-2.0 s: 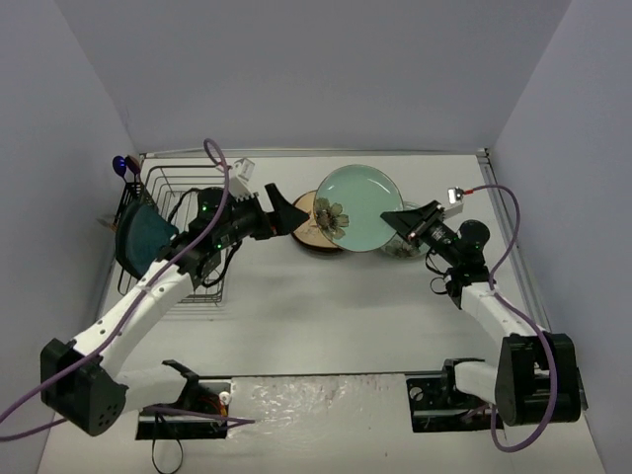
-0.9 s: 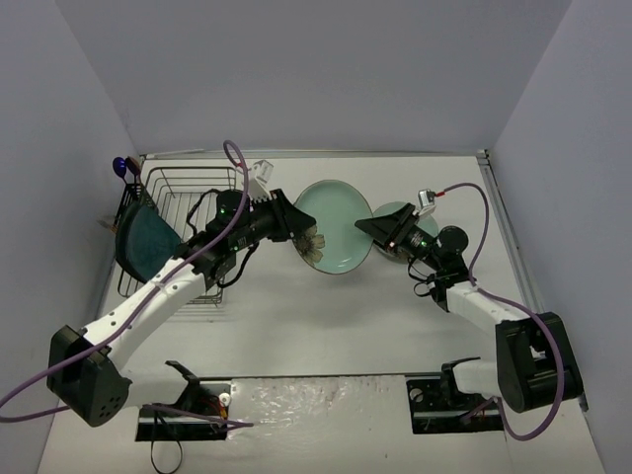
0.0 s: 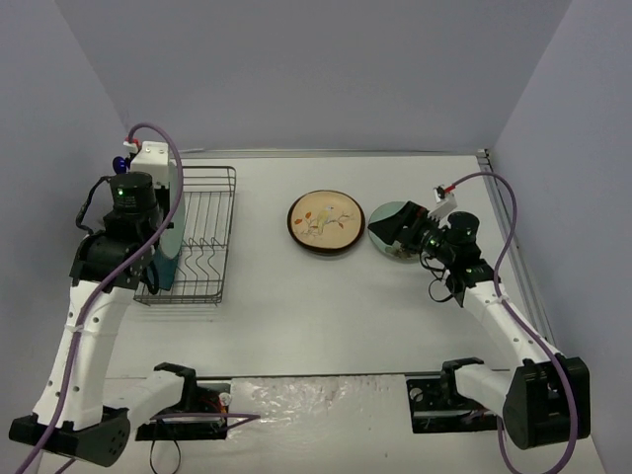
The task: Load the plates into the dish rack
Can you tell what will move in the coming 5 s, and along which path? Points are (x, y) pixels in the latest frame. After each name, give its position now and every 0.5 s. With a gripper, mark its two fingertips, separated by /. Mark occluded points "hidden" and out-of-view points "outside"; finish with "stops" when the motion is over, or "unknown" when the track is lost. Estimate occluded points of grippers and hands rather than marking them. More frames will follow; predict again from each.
green flower plate: (171, 209) (166, 225) (172, 245) stops
green flower plate: (403, 230) (403, 230) (403, 230) (403, 230) (403, 230) (403, 230) (403, 230) (398, 229) (404, 234) (397, 216) (359, 215)
robot's left gripper: (152, 202)/(159, 203) (148, 214)/(155, 215) (160, 232)/(167, 233) (139, 220)/(174, 224) (130, 214)/(174, 214) (154, 227)/(195, 224) (168, 237)/(207, 235) (173, 236)/(211, 234) (219, 236)/(252, 237) (270, 226)/(300, 225) (304, 216)/(333, 213)
robot's right gripper: (370, 225)/(391, 232) (379, 233)/(398, 241) (380, 234)/(399, 243) (394, 236)/(416, 250) (419, 240)/(442, 260) (429, 242)/(447, 266) (421, 231)/(433, 247) (422, 241)/(423, 243) (431, 242)/(432, 244) (429, 229)/(430, 231) (389, 219)/(390, 220)

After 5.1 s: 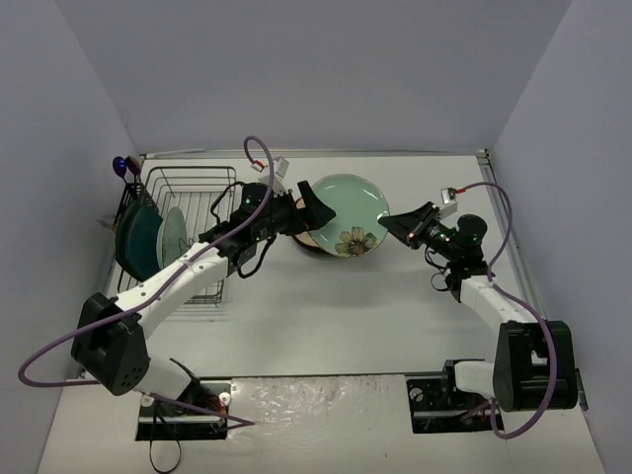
green flower plate: (348, 215) (341, 218) (310, 231) (226, 216) (178, 215) (169, 224) (177, 240) (179, 247) stops
robot's left gripper: (310, 218)/(335, 213) (326, 211)/(329, 210) (295, 230)/(300, 230) (196, 210)/(203, 210) (154, 219)/(161, 220) (148, 221)/(154, 222) (164, 232)/(170, 232) (171, 239)/(177, 240) (150, 233)/(178, 234) (129, 227)/(173, 219) (143, 231)/(185, 223)
robot's right gripper: (380, 219)/(381, 220) (377, 218)/(377, 219) (371, 219)/(380, 229) (373, 225)/(388, 233) (374, 228)/(389, 235) (374, 231)/(389, 238) (374, 232)/(389, 240) (374, 232)/(389, 240) (374, 229)/(394, 237) (350, 229)/(369, 233) (349, 228)/(361, 231)

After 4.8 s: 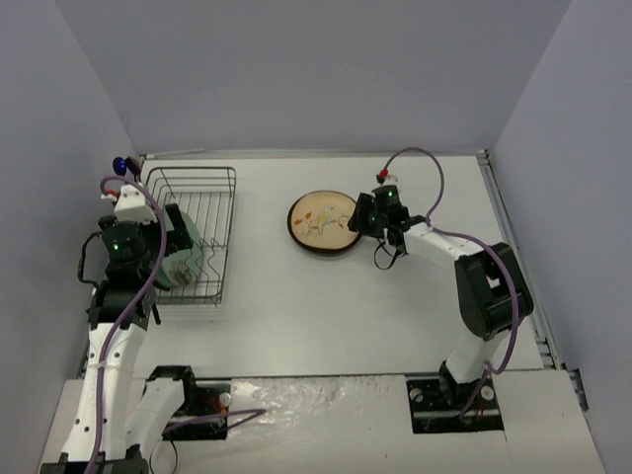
beige bird plate: (326, 219) (325, 219) (322, 217) (324, 220) (338, 224) (342, 226) (337, 224) (337, 226) (340, 233) (337, 238) (332, 240)
robot's left gripper: (140, 230)/(182, 222) (144, 231)/(185, 223) (144, 231)/(186, 222) (146, 230)/(188, 223) (147, 230)/(189, 222) (148, 230)/(189, 223) (164, 229)/(203, 223) (238, 226)/(272, 224) (272, 233)/(303, 224) (290, 258)/(316, 244) (296, 258)/(319, 245)
robot's right gripper: (349, 224)/(363, 228) (346, 225)/(358, 229) (341, 218)/(354, 224) (347, 221)/(349, 222) (371, 226)/(373, 227) (374, 229)/(377, 230) (369, 229)/(372, 231) (369, 229)/(371, 230) (374, 237)/(375, 239) (371, 243)/(372, 244) (363, 243)/(365, 244)

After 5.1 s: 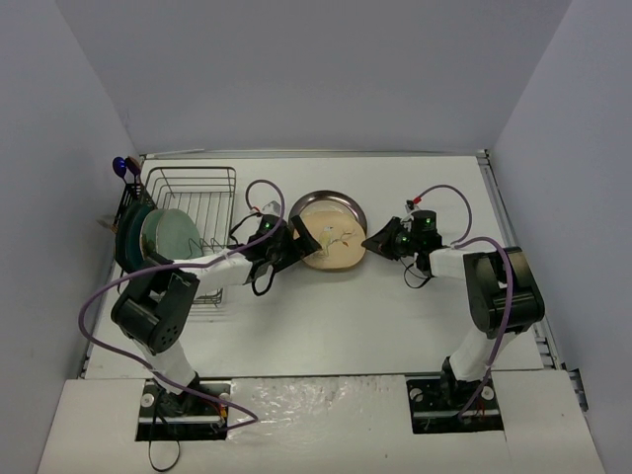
beige bird plate: (331, 240) (330, 240) (329, 238) (326, 233) (314, 221) (257, 209) (185, 223) (189, 233) (196, 243) stops
robot's left gripper: (296, 258)/(319, 246) (307, 253)/(313, 249) (309, 247)/(312, 245) (302, 244)/(306, 242) (285, 230)/(288, 229) (222, 205)/(226, 204) (157, 206)/(162, 207) (169, 216)/(173, 218) (177, 226)/(181, 227) (165, 226)/(185, 231) (137, 218)/(182, 219)
robot's right gripper: (363, 244)/(364, 245) (363, 244)/(364, 245) (364, 244)/(365, 245) (359, 243)/(362, 245) (353, 220)/(373, 229) (367, 200)/(389, 204) (366, 219)/(388, 224) (369, 224)/(392, 229) (368, 229)/(390, 236) (365, 228)/(386, 237) (362, 231)/(383, 244)

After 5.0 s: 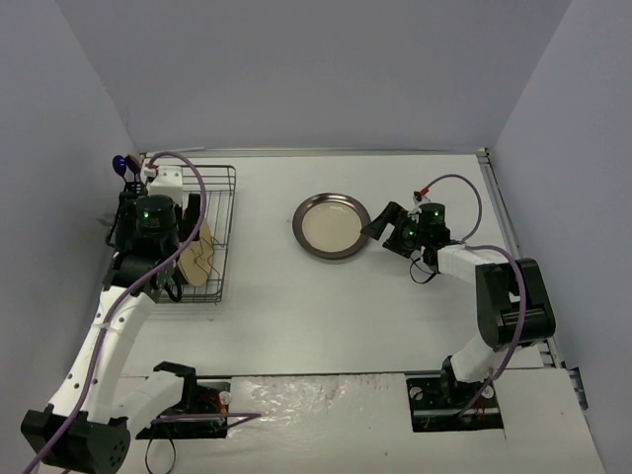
cream plate with metallic rim: (332, 227) (332, 227) (329, 228) (328, 226) (328, 224) (326, 220) (324, 222) (320, 224) (276, 219) (225, 211) (210, 214)
robot's left gripper: (137, 218)/(182, 219) (138, 222)/(183, 218) (142, 221)/(187, 218) (173, 223)/(213, 219) (238, 231)/(269, 225) (273, 234)/(301, 227) (292, 233)/(303, 229) (294, 232)/(297, 231) (261, 233)/(265, 233) (179, 204)/(184, 205) (181, 205)/(185, 206)
robot's right gripper: (362, 231)/(383, 244) (355, 223)/(372, 235) (350, 224)/(358, 230) (353, 237)/(354, 238) (357, 222)/(359, 224) (357, 225)/(358, 226) (355, 225)/(355, 227) (355, 228)/(361, 233) (359, 238)/(379, 245) (364, 246)/(386, 251) (368, 250)/(391, 253)

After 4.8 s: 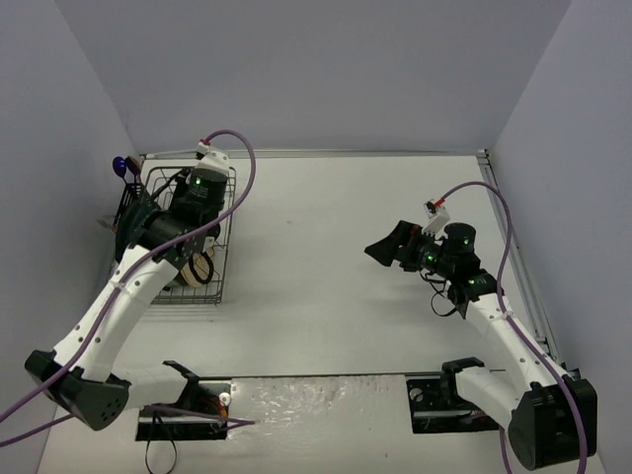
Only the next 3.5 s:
cream plate with metallic rim: (208, 210) (213, 221) (213, 244) (208, 243) stops
robot's left gripper: (175, 203)/(180, 204) (188, 210)/(192, 211) (191, 229)/(195, 230) (170, 229)/(193, 230) (105, 242)/(158, 231) (76, 309)/(128, 295) (76, 316)/(127, 302) (76, 315)/(126, 300)
robot's right gripper: (367, 249)/(389, 252) (370, 251)/(393, 254) (371, 250)/(394, 254) (373, 247)/(397, 251) (403, 209)/(436, 212) (448, 229)/(493, 231) (454, 237)/(500, 242) (453, 238)/(499, 243)

